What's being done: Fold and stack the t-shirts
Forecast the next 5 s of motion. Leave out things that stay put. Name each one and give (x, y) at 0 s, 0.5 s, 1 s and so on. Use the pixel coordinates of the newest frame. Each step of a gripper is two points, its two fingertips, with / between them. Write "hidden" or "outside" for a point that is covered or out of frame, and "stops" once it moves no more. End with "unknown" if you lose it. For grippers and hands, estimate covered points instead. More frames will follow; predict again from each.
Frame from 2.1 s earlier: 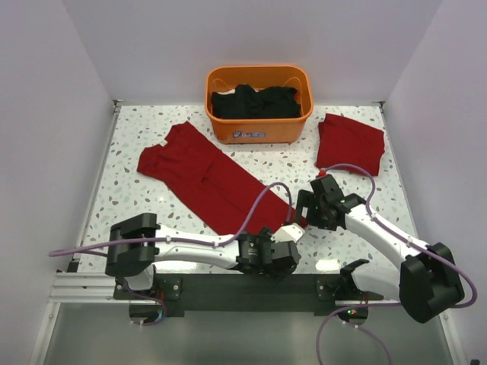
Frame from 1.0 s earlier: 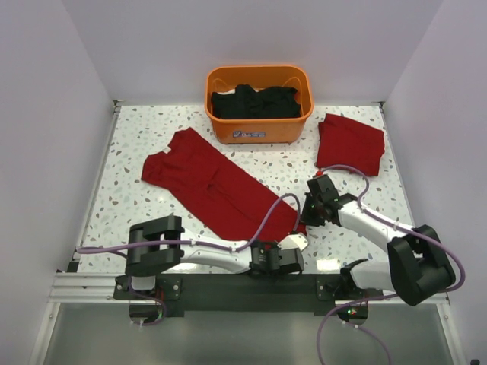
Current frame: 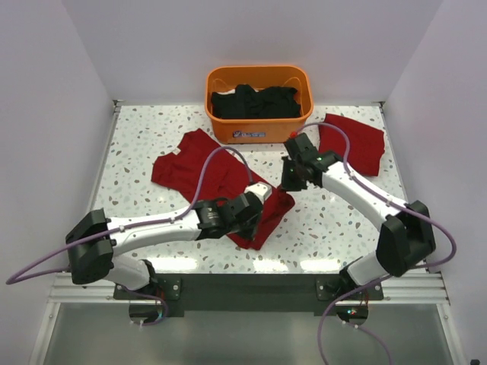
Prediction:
red t-shirt: (221, 186) (217, 185) (215, 184) (215, 184) (215, 184) (215, 184) (214, 184) (225, 197) (243, 202) (251, 198) (238, 192)
robot's left gripper: (256, 229)/(256, 229) (223, 209)/(223, 209) (206, 204)/(206, 204) (186, 205)/(213, 204) (197, 209)/(223, 210) (221, 226)/(243, 235) (232, 232)/(241, 236) (249, 239)/(249, 239) (276, 250)/(276, 250) (254, 214)/(254, 214) (220, 196)/(220, 196)
robot's right gripper: (282, 189)/(282, 189) (258, 178)/(258, 178) (248, 174)/(249, 174) (234, 170)/(255, 169) (250, 189)/(273, 188) (263, 189)/(283, 192) (269, 191)/(274, 192) (281, 195)/(282, 195) (313, 198)/(313, 198) (297, 175)/(297, 175) (268, 156)/(269, 156)

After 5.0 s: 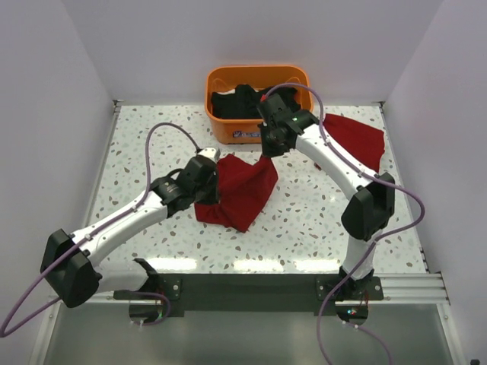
red t-shirt: (237, 192) (230, 192) (226, 190) (226, 190) (225, 193) (229, 209) (229, 210) (231, 210) (251, 195) (291, 161) (318, 149)
robot's left gripper: (218, 196)/(218, 196) (202, 197)/(202, 197) (170, 199)/(196, 192) (180, 211)/(205, 203) (181, 211)/(205, 200) (168, 212)/(193, 201) (164, 213)/(189, 202) (163, 210)/(189, 199) (152, 204)/(178, 193) (145, 199)/(172, 187) (146, 198)/(173, 187)
robot's right gripper: (267, 156)/(268, 156) (248, 155)/(248, 155) (222, 155)/(243, 151) (228, 173)/(249, 165) (238, 201)/(259, 194) (234, 226)/(258, 218) (252, 200)/(275, 198) (253, 207)/(261, 206) (276, 181)/(277, 181) (312, 140)/(313, 140) (330, 117)/(331, 117)

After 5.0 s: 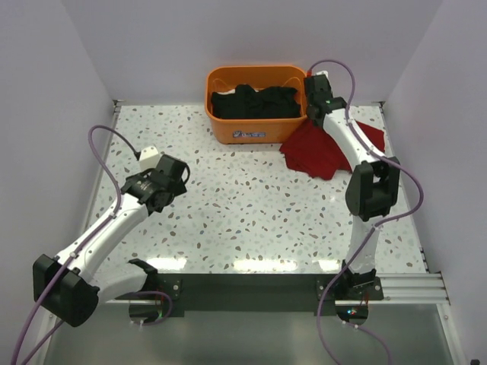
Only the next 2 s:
red t-shirt: (317, 149) (326, 139) (347, 142) stops
robot's left gripper: (146, 198)/(173, 187) (151, 194)/(178, 185) (157, 192)/(183, 182) (158, 191)/(185, 182) (157, 187)/(184, 176)
robot's right gripper: (329, 118)/(330, 118) (346, 107)/(347, 107) (377, 142)/(378, 142) (363, 129)/(380, 145) (356, 133)/(381, 148)

